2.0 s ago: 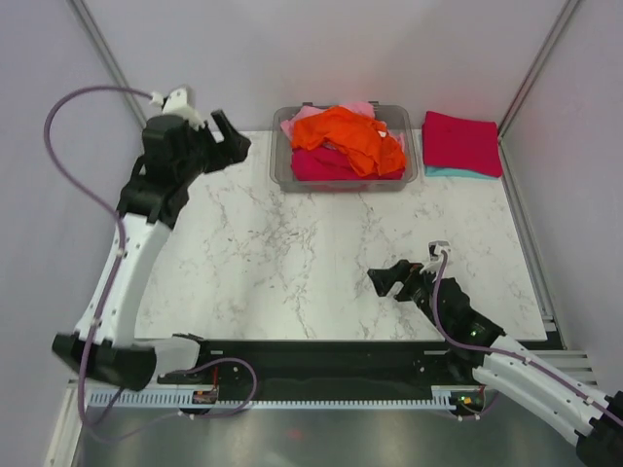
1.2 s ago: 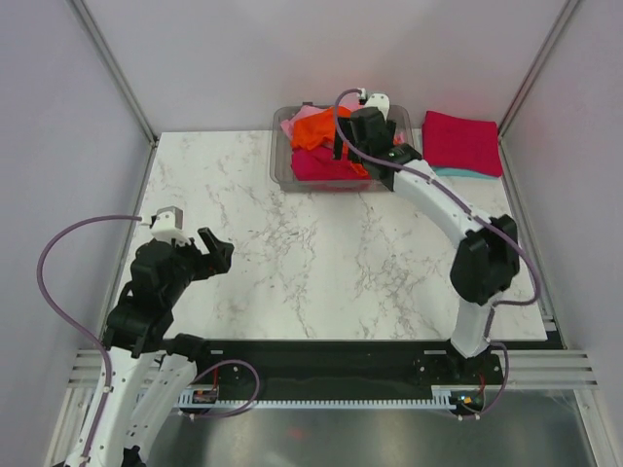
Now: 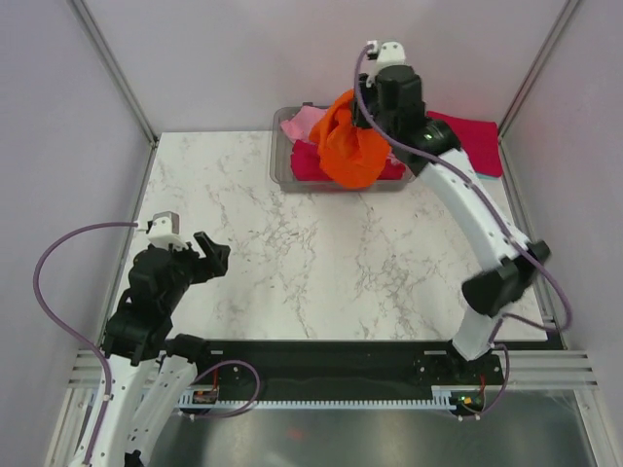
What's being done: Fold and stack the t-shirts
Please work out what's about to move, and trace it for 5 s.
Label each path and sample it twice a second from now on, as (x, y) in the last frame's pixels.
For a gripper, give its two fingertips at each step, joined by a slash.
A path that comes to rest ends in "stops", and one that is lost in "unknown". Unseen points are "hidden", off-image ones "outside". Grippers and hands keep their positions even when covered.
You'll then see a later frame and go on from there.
orange t-shirt: (350, 144) (338, 270) (337, 279) (337, 279) (342, 282) (360, 296) (360, 296) (360, 296) (356, 293) (338, 281) (335, 278)
robot's left gripper: (199, 252)/(227, 246) (206, 252)/(233, 247) (237, 265)/(259, 261) (256, 263)/(276, 258) (289, 248)/(289, 248) (302, 261)/(326, 267) (229, 256)/(261, 259) (228, 257)/(260, 259) (227, 257)/(260, 259) (216, 256)/(249, 257) (229, 256)/(262, 257)
robot's right gripper: (354, 103)/(366, 102) (408, 232)/(443, 238) (334, 324)/(365, 314) (326, 309)/(360, 301) (356, 292)/(390, 288) (366, 244)/(402, 246) (298, 242)/(326, 233) (301, 253)/(316, 247) (309, 249)/(309, 249) (301, 169)/(301, 169) (426, 251)/(426, 251)

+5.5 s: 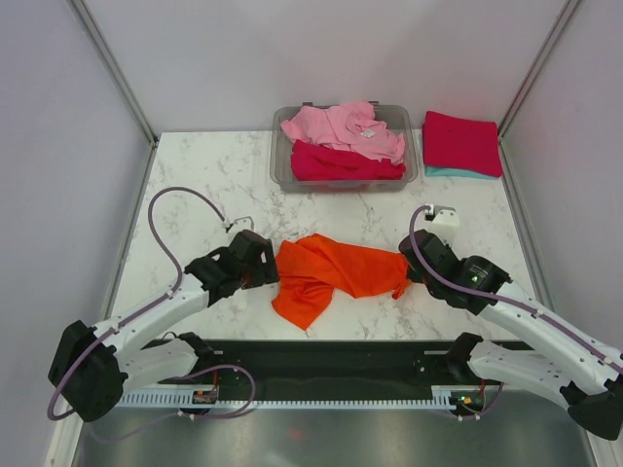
orange t-shirt: (332, 273) (328, 273) (323, 272) (332, 256) (351, 252) (334, 279) (335, 298) (333, 317) (333, 318) (341, 289) (344, 280)
robot's left gripper: (249, 277)/(275, 271) (264, 273)/(282, 264) (276, 265)/(276, 265) (234, 194)/(234, 194) (123, 195)/(123, 195) (122, 206)/(122, 206) (240, 212)/(241, 212) (215, 223)/(241, 215) (241, 247)/(265, 240) (247, 232)/(267, 221) (237, 230)/(259, 219)
robot's right gripper: (414, 262)/(414, 262) (403, 265)/(403, 265) (401, 266)/(401, 266) (447, 202)/(447, 202) (612, 175)/(612, 175) outside (419, 210)/(422, 210) (401, 183)/(435, 185) (391, 252)/(422, 256) (389, 210)/(417, 215) (394, 210)/(423, 214)

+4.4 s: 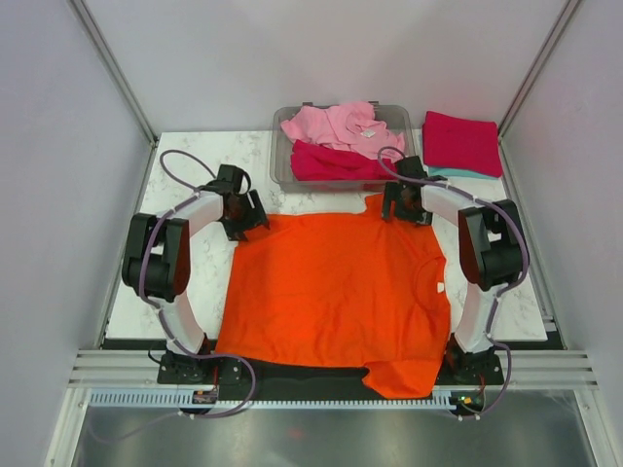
orange t-shirt: (340, 291) (344, 280) (344, 280) (344, 280) (344, 280) (344, 280) (344, 279) (343, 265) (343, 254) stops
robot's left gripper: (247, 238)/(268, 228) (242, 228)/(262, 217) (229, 277)/(249, 266) (244, 333)/(266, 325) (241, 330)/(263, 317) (235, 323)/(257, 308) (243, 287)/(266, 276) (248, 264)/(269, 255) (234, 253)/(256, 243) (228, 312)/(249, 300) (225, 315)/(242, 302)
robot's right gripper: (389, 220)/(417, 224) (391, 210)/(419, 214) (411, 201)/(445, 208) (403, 246)/(434, 253) (400, 255)/(430, 261) (395, 257)/(425, 262) (387, 272)/(418, 278) (389, 248)/(420, 253) (393, 232)/(425, 235) (398, 236)/(430, 241) (385, 264)/(412, 266)

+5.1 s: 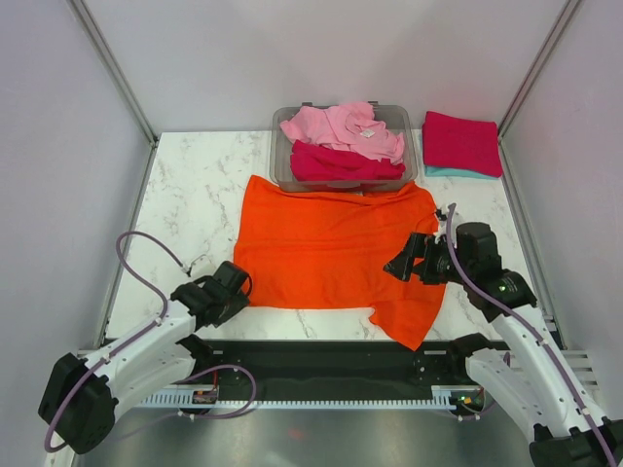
orange t-shirt: (343, 254) (343, 254) (343, 254) (343, 255) (342, 255) (342, 257) (341, 254) (339, 248) (337, 241) stops
robot's left gripper: (226, 313)/(242, 301) (239, 295)/(239, 295) (240, 287)/(240, 287) (241, 284)/(241, 284) (241, 285)/(241, 285) (248, 278)/(248, 278) (245, 283)/(245, 283) (241, 274)/(241, 274) (238, 260)/(238, 260) (240, 255)/(241, 255) (220, 236)/(242, 229)
robot's right gripper: (385, 267)/(411, 268) (388, 277)/(415, 283) (384, 313)/(414, 319) (382, 340)/(410, 345) (385, 340)/(389, 341) (391, 342)/(391, 342) (388, 321)/(388, 321) (403, 265)/(403, 265) (404, 251)/(404, 251) (402, 251)/(407, 251) (411, 211)/(441, 220)

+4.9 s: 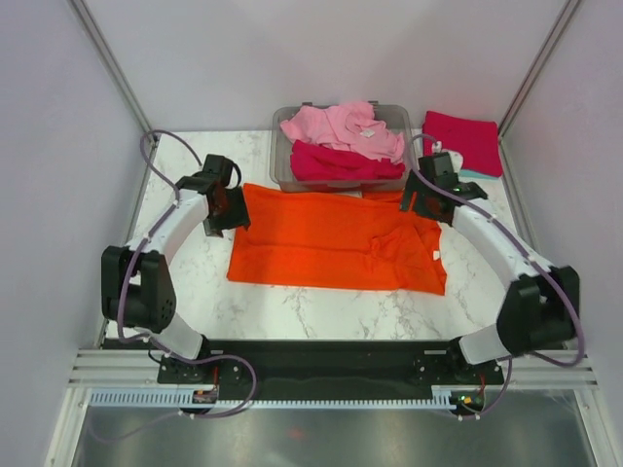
orange t-shirt: (337, 241) (337, 241) (337, 241) (337, 241) (337, 241) (338, 242) (342, 251) (341, 268) (339, 274) stops
robot's left gripper: (223, 235)/(245, 229) (225, 286)/(243, 273) (229, 283)/(245, 270) (231, 280)/(238, 273) (233, 276)/(233, 276) (229, 272)/(229, 272) (235, 288)/(235, 288) (229, 299)/(229, 299) (209, 293)/(220, 282) (210, 259)/(224, 251) (213, 247)/(227, 241)
robot's right gripper: (407, 208)/(436, 216) (417, 278)/(442, 293) (419, 283)/(439, 299) (422, 286)/(439, 301) (432, 285)/(432, 286) (442, 280)/(442, 280) (450, 285)/(450, 285) (451, 281)/(460, 292) (436, 254)/(460, 275) (399, 192)/(422, 198) (397, 202)/(410, 203)

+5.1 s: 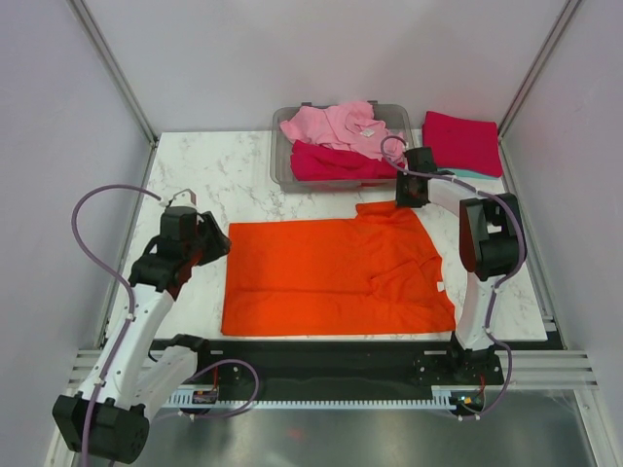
orange t-shirt: (339, 274) (339, 274) (339, 274) (339, 275) (339, 275) (338, 277) (338, 286) (337, 293) (338, 294) (339, 292) (341, 289)
robot's left gripper: (214, 247)/(228, 241) (212, 246)/(231, 238) (225, 225)/(238, 220) (228, 225)/(238, 221) (235, 222)/(235, 222) (229, 215)/(229, 215) (224, 241)/(224, 241) (220, 251)/(220, 251) (204, 251)/(222, 244) (216, 244)/(234, 239) (256, 272)/(274, 271)
robot's right gripper: (398, 205)/(406, 205) (402, 204)/(402, 204) (399, 195)/(399, 195) (397, 201)/(397, 201) (396, 204)/(396, 204) (402, 213)/(402, 213) (413, 232)/(413, 232) (417, 252)/(417, 252) (413, 272)/(433, 284) (413, 267)/(437, 284) (402, 268)/(426, 285)

